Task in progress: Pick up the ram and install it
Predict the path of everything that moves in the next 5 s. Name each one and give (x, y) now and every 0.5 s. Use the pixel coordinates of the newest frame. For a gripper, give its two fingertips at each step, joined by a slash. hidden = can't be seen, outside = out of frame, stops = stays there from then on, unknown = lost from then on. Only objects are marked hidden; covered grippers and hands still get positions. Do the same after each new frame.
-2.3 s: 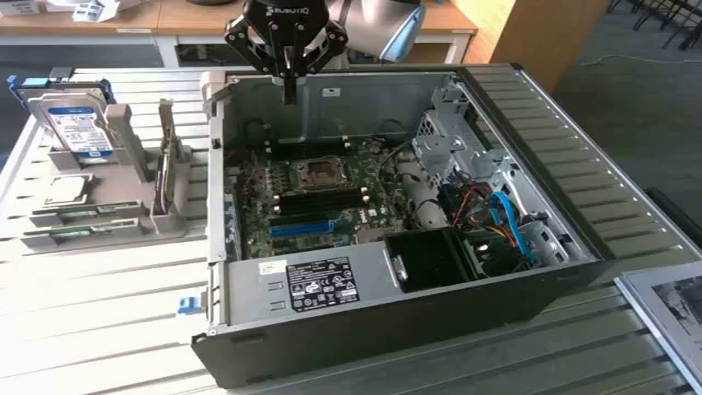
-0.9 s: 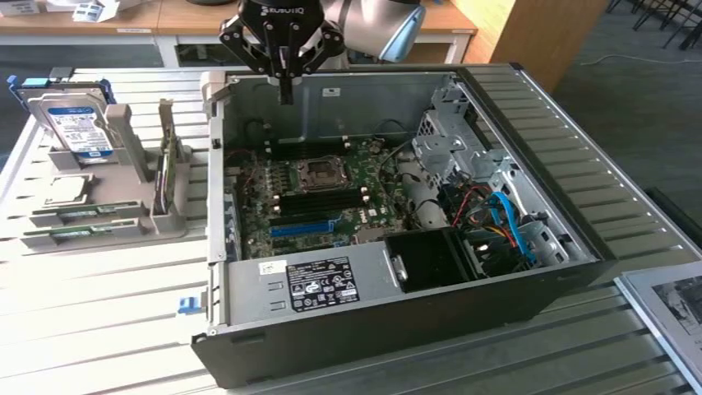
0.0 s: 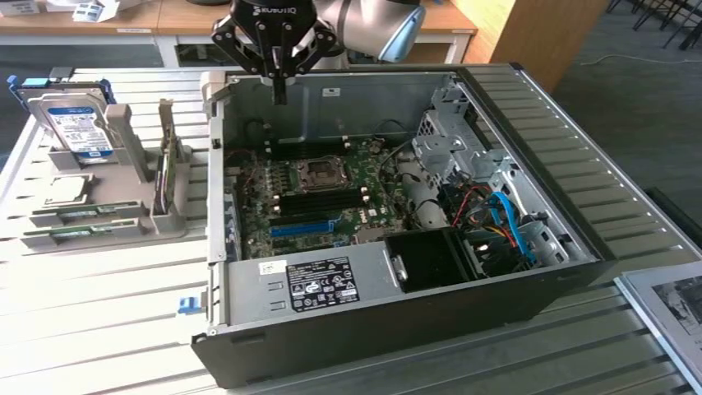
black robot gripper: (278, 104)/(284, 104) (273, 104)/(280, 104) (267, 104)/(273, 104) (261, 105)/(268, 105) (255, 105)/(262, 105) (249, 105)/(256, 105) (243, 105)/(250, 105) (237, 105)/(244, 105) (231, 106)/(238, 106) (225, 106)/(232, 106) (219, 107)/(225, 107)

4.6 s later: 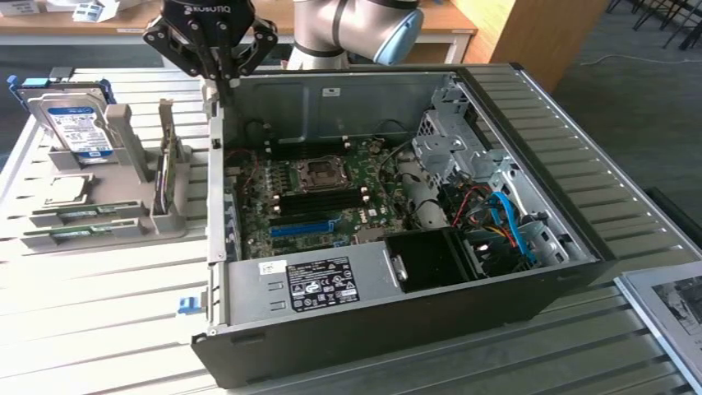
black robot gripper: (224, 106)/(230, 106) (218, 107)/(224, 107) (210, 108)/(216, 108) (200, 108)/(207, 108) (190, 109)/(197, 108) (179, 109)/(187, 109) (163, 109)/(171, 109) (147, 110)/(155, 110) (131, 111)/(139, 111) (115, 111)/(123, 111) (99, 112)/(106, 112)

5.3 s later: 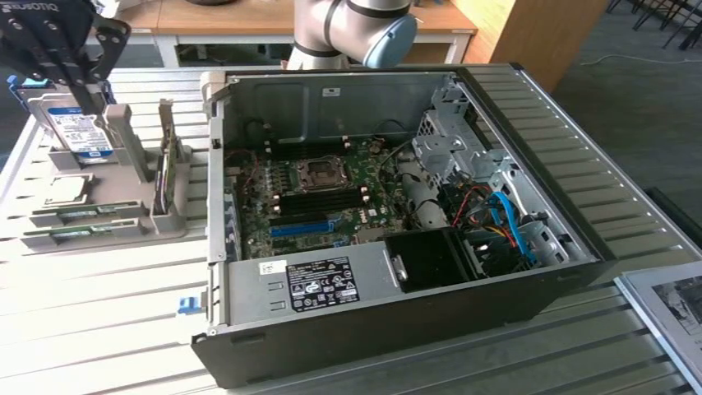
black robot gripper: (89, 113)/(97, 113) (72, 114)/(80, 114) (59, 115)/(67, 114) (52, 116)/(59, 115) (44, 117)/(52, 115) (36, 117)/(44, 116) (31, 117)/(39, 116) (29, 117)/(36, 116) (21, 118)/(29, 117) stops

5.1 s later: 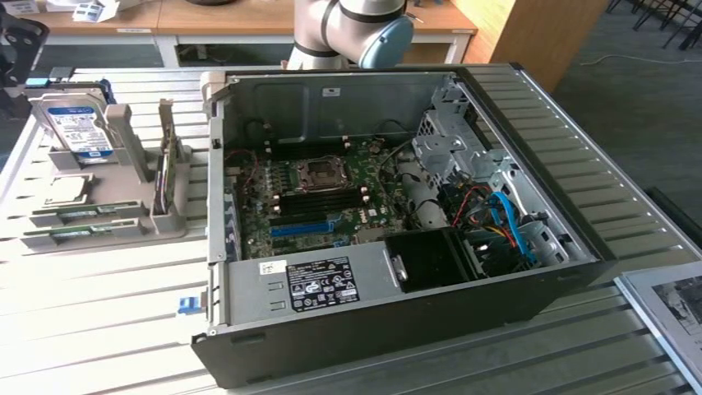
black robot gripper: (15, 118)/(23, 117) (15, 117)/(22, 116) (15, 116)/(22, 115) (15, 114)/(23, 113) (16, 113)/(24, 111) (17, 111)/(25, 110) (18, 110)/(25, 109) stops

